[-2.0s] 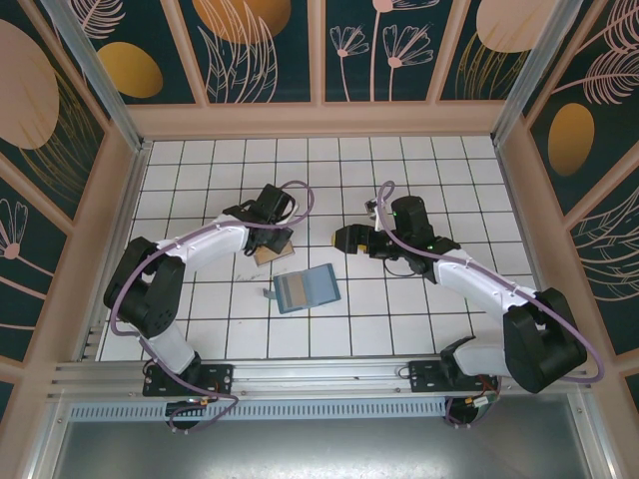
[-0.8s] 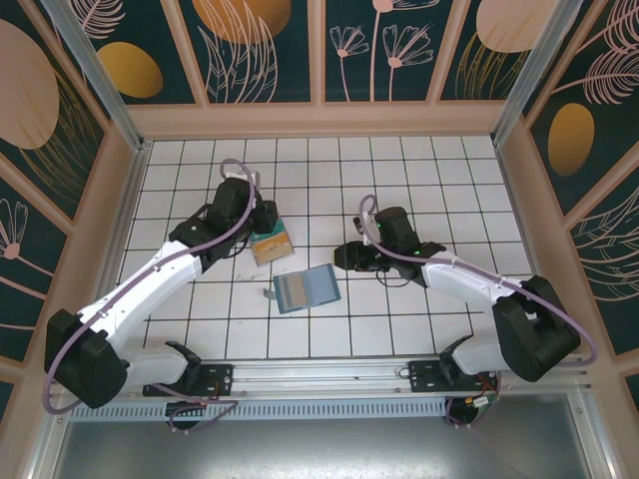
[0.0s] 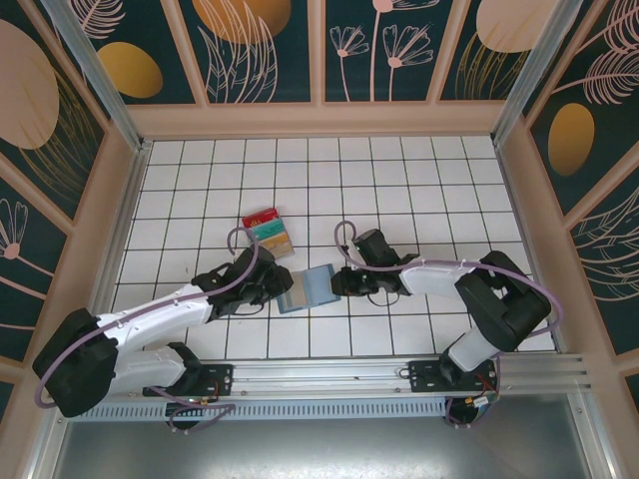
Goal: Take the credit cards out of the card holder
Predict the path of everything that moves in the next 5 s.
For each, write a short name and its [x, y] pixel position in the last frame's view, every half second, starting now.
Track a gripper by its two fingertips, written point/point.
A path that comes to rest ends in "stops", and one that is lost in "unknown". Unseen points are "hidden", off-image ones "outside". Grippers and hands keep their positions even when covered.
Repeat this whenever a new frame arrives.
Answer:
robot's left gripper: [278, 285]/[289, 279] [280, 293]/[290, 287] [284, 295]/[294, 290] [290, 293]/[308, 284] [284, 292]/[306, 280] [280, 291]/[301, 280] [284, 293]/[305, 284] [288, 292]/[314, 280] [282, 291]/[306, 279] [275, 296]/[280, 294] [276, 295]/[285, 292]
robot's right gripper: [332, 288]/[336, 288] [334, 291]/[336, 291] [334, 292]/[336, 292] [334, 292]/[336, 292] [334, 292]/[336, 292] [334, 292]/[336, 292] [334, 292]/[336, 292] [334, 292]/[336, 292] [329, 290]/[336, 290] [320, 268]/[327, 268] [314, 268]/[321, 268]

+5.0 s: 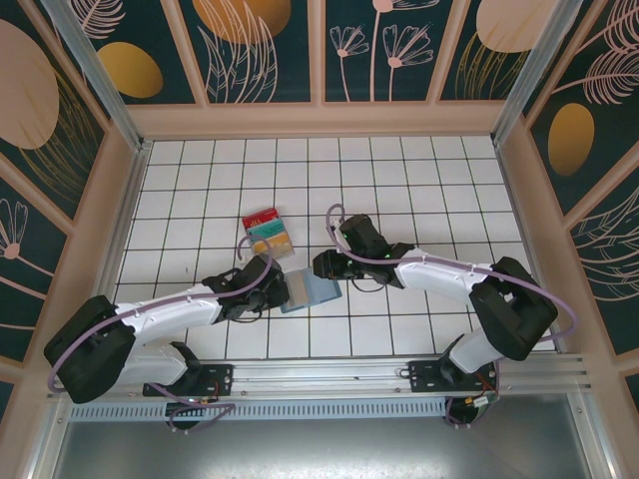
robot's left gripper: [276, 295]/[284, 292] [284, 292]/[296, 288] [283, 296]/[295, 292] [288, 295]/[306, 290] [288, 293]/[315, 284] [285, 292]/[312, 284] [288, 295]/[314, 287] [293, 293]/[318, 285] [293, 294]/[320, 286] [293, 292]/[319, 285] [282, 294]/[289, 292]
robot's right gripper: [314, 268]/[321, 268] [334, 279]/[343, 279] [335, 283]/[344, 283] [335, 283]/[343, 283] [335, 283]/[343, 283] [335, 283]/[343, 283] [334, 283]/[343, 283] [334, 283]/[343, 283] [333, 279]/[347, 280] [334, 271]/[339, 271] [318, 279]/[320, 279]

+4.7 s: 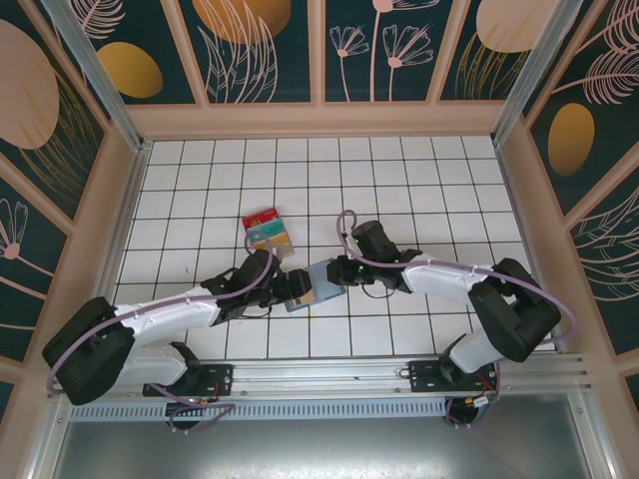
robot's left gripper: [288, 289]/[309, 282] [284, 297]/[285, 296] [286, 297]/[287, 297] stops
robot's right gripper: [327, 275]/[329, 275] [316, 282]/[319, 282] [310, 283]/[314, 284] [311, 284]/[315, 284] [312, 284]/[315, 285] [314, 285]/[314, 285] [322, 278]/[322, 278] [313, 280]/[317, 280] [313, 283]/[313, 283] [322, 279]/[323, 279] [319, 280]/[324, 280]

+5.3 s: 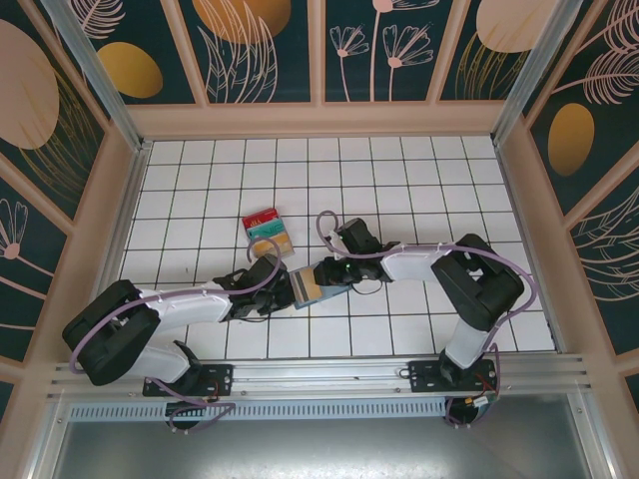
gold card with black stripe: [309, 284] [309, 284] [310, 283] [310, 283] [311, 283] [312, 283] [319, 278] [336, 264] [340, 247] [329, 233] [326, 232]
robot's left gripper: [291, 297]/[292, 296] [292, 296]/[293, 296] [292, 296]/[293, 296] [292, 292]/[292, 292] [296, 291]/[297, 291] [297, 293]/[297, 292] [297, 293]/[297, 293] [295, 294]/[296, 293] [294, 267]/[308, 260] [304, 240]/[309, 234] [314, 237]/[316, 234]
robot's right gripper: [315, 280]/[320, 280] [316, 282]/[316, 282] [324, 276]/[324, 276] [327, 276]/[327, 276] [319, 278]/[325, 278] [317, 281]/[321, 281] [322, 279]/[322, 279] [342, 260]/[342, 260] [347, 245]/[347, 245] [340, 231]/[341, 232] [337, 230]/[337, 231]

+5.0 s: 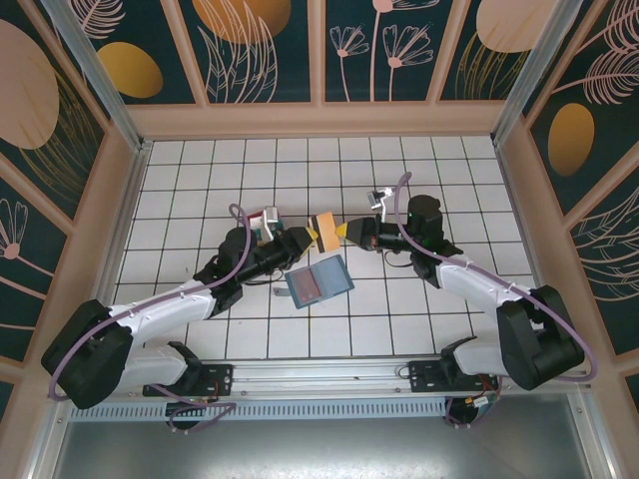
gold card with black stripe: [326, 232] hidden hidden hidden hidden hidden hidden hidden [272, 242] stops
robot's left gripper: [314, 237]/[316, 234] [315, 235]/[315, 235] [295, 227]/[296, 227] [279, 230]/[280, 231] [272, 236]/[272, 237] [270, 244]/[271, 244] [265, 235]/[270, 245] [260, 219]/[271, 233] [243, 203]/[272, 211] [262, 261]/[281, 254] [286, 280]/[302, 272]
robot's right gripper: [337, 230]/[337, 231] [335, 231]/[341, 236] [338, 228]/[352, 234] [344, 226]/[358, 230] [350, 227]/[364, 231] [351, 226]/[365, 231] [351, 226]/[365, 231] [351, 227]/[366, 232] [336, 246]/[355, 248] [344, 265]/[350, 265] [344, 277]/[348, 277]

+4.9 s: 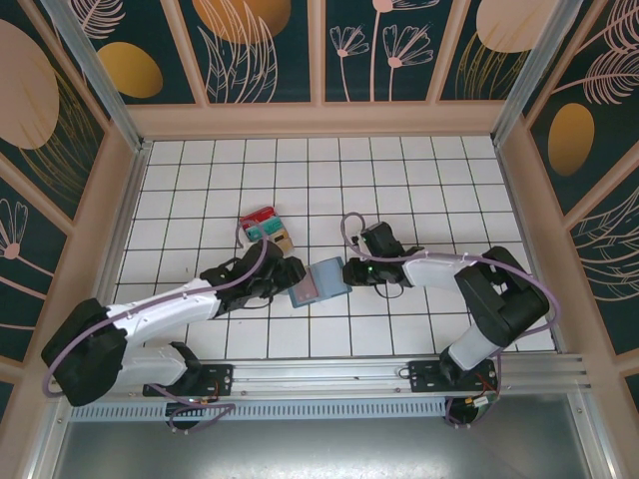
robot's left gripper: [284, 278]/[300, 269] [288, 285]/[303, 277] [290, 289]/[305, 281] [300, 286]/[317, 278] [308, 284]/[326, 276] [329, 271]/[345, 264] [316, 250]/[333, 242] [278, 283]/[295, 274] [289, 288]/[305, 279] [296, 289]/[312, 281] [297, 287]/[318, 278]

